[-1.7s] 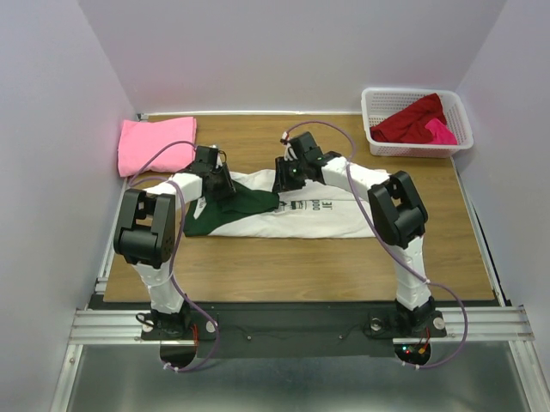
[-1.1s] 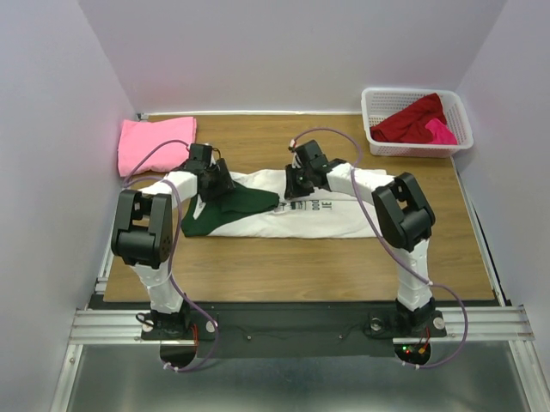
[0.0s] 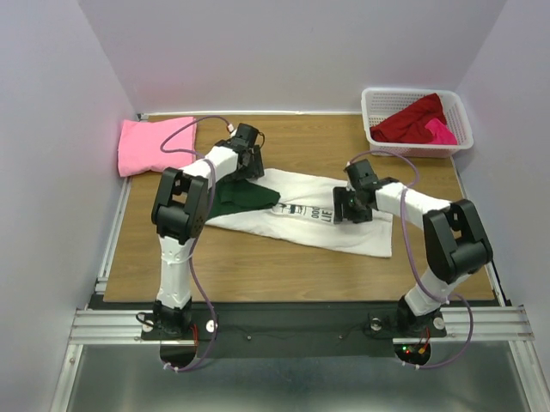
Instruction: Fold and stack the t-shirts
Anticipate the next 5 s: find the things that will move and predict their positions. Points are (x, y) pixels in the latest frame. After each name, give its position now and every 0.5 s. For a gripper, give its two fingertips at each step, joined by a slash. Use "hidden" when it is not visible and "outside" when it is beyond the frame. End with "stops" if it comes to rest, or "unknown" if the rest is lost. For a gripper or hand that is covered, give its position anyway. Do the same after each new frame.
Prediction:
white and green t-shirt: (297, 211) (296, 212) (296, 212) (296, 213) (294, 207) (290, 200) stops
robot's left gripper: (235, 180)/(256, 177) (273, 153)/(292, 152) (254, 147)/(277, 146) (247, 163)/(267, 160) (253, 172)/(270, 171) (242, 161)/(265, 158) (212, 163)/(239, 156) (209, 211)/(234, 202) (211, 224)/(235, 215) (225, 259)/(247, 250) (260, 277)/(280, 271)
robot's right gripper: (336, 223)/(353, 223) (298, 265)/(315, 264) (274, 236)/(292, 232) (311, 246)/(325, 242) (317, 257)/(330, 253) (300, 238)/(313, 236) (297, 244)/(304, 243) (297, 254)/(303, 253) (301, 258)/(301, 258) (303, 272)/(310, 271) (345, 233)/(359, 235)

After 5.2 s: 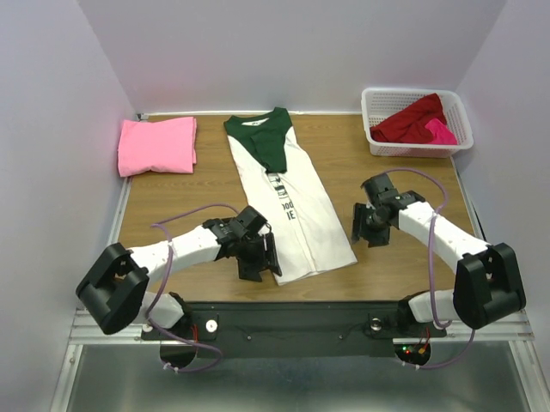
white and green t-shirt: (288, 197) (288, 197) (288, 197) (288, 197) (288, 197) (288, 197) (288, 197) (288, 199) (282, 178) (278, 172) (278, 172)
robot's left gripper: (262, 279)/(281, 274) (269, 277)/(285, 272) (273, 285)/(287, 279) (274, 285)/(284, 281) (280, 283)/(281, 283) (280, 283)/(281, 283) (279, 283)/(280, 282) (273, 282)/(274, 282) (260, 218)/(261, 218) (244, 193)/(245, 193) (244, 192)/(244, 192)
robot's right gripper: (351, 243)/(367, 245) (346, 244)/(363, 247) (344, 244)/(361, 246) (344, 248)/(361, 251) (345, 256)/(359, 258) (345, 257)/(355, 259) (346, 256)/(346, 256) (350, 252)/(350, 252) (327, 193)/(327, 193) (316, 172)/(316, 172) (313, 174)/(313, 174)

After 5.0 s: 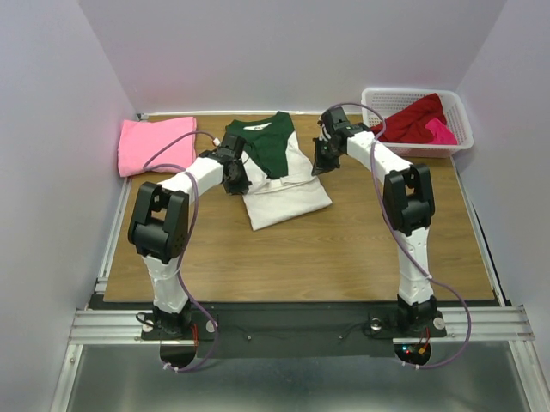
robot's left gripper: (244, 193)/(244, 193) (231, 192)/(252, 185) (217, 187)/(243, 178) (205, 193)/(232, 187) (199, 196)/(225, 190) (199, 195)/(225, 189) (206, 195)/(229, 190) (248, 196)/(274, 197) (238, 176)/(263, 185) (244, 180)/(265, 193) (236, 166)/(258, 177)
robot's right gripper: (313, 174)/(313, 174) (306, 169)/(318, 171) (294, 167)/(314, 174) (289, 170)/(307, 181) (291, 174)/(308, 187) (284, 158)/(301, 171) (277, 137)/(294, 149) (318, 164)/(337, 173) (341, 182)/(361, 192) stops

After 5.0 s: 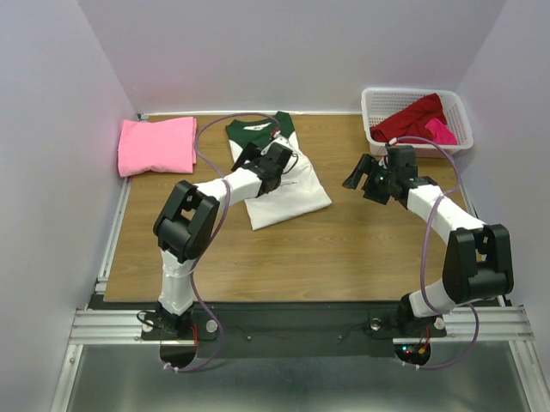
robot's left gripper: (236, 166)/(258, 177) (223, 151)/(246, 155) (250, 179)/(259, 178) (248, 184)/(256, 182) (261, 199)/(272, 196) (265, 223)/(265, 223) (258, 227)/(260, 226) (250, 183)/(252, 182) (243, 190)/(245, 188) (233, 190)/(246, 182) (247, 233)/(263, 226)
robot's right gripper: (342, 184)/(361, 194) (339, 180)/(353, 187) (305, 188)/(305, 188) (314, 204)/(314, 204) (314, 192)/(314, 192) (317, 203)/(317, 203) (324, 193)/(324, 193) (300, 156)/(300, 156) (300, 163)/(300, 163) (308, 151)/(312, 153) (323, 179)/(338, 186)

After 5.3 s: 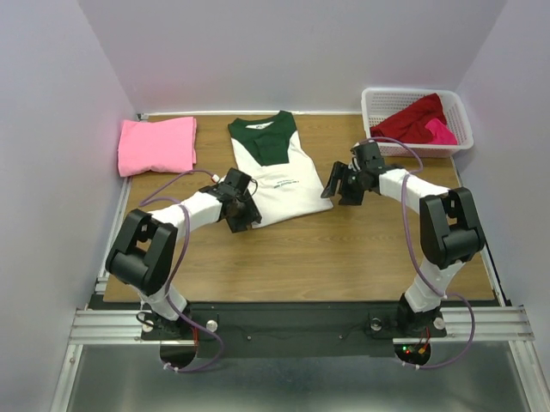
white and green t-shirt: (278, 172) (278, 172) (278, 172) (278, 172) (281, 177) (283, 202) (278, 222) (274, 205) (272, 201) (271, 199) (270, 196)
robot's left gripper: (247, 228)/(259, 221) (252, 225)/(260, 222) (257, 224)/(257, 224) (257, 224)/(257, 224) (257, 224)/(257, 224) (258, 275)/(258, 275) (252, 276)/(252, 276) (234, 213)/(234, 213) (226, 197)/(226, 197) (226, 186)/(226, 186) (227, 185)/(227, 185)
robot's right gripper: (321, 196)/(337, 202) (318, 196)/(338, 204) (319, 203)/(332, 207) (320, 203)/(329, 206) (327, 206)/(327, 206) (336, 254)/(336, 254) (334, 241)/(334, 241) (315, 188)/(315, 188) (307, 172)/(307, 172) (304, 168)/(304, 168) (303, 169)/(303, 169)

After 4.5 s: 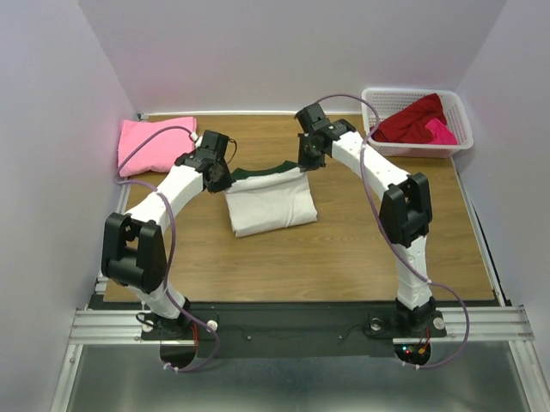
white and green t-shirt: (271, 199) (270, 197) (270, 195) (270, 195) (270, 195) (270, 195) (270, 195) (271, 202) (276, 223) (279, 232) (279, 232)
robot's left gripper: (226, 187)/(226, 187) (227, 185)/(227, 185) (218, 176)/(236, 169) (228, 169)/(230, 168) (236, 174)/(238, 174) (221, 156)/(236, 151) (213, 180)/(232, 174) (223, 181)/(232, 180) (239, 200)/(246, 199) (228, 202)/(246, 201) (236, 200)/(249, 201)
robot's right gripper: (304, 169)/(304, 169) (303, 168)/(303, 168) (298, 159)/(312, 161) (285, 158)/(292, 159) (288, 167)/(292, 167) (292, 147)/(300, 150) (295, 153)/(304, 153) (295, 168)/(302, 168) (308, 213)/(311, 214) (313, 202)/(320, 202) (314, 206)/(321, 206)

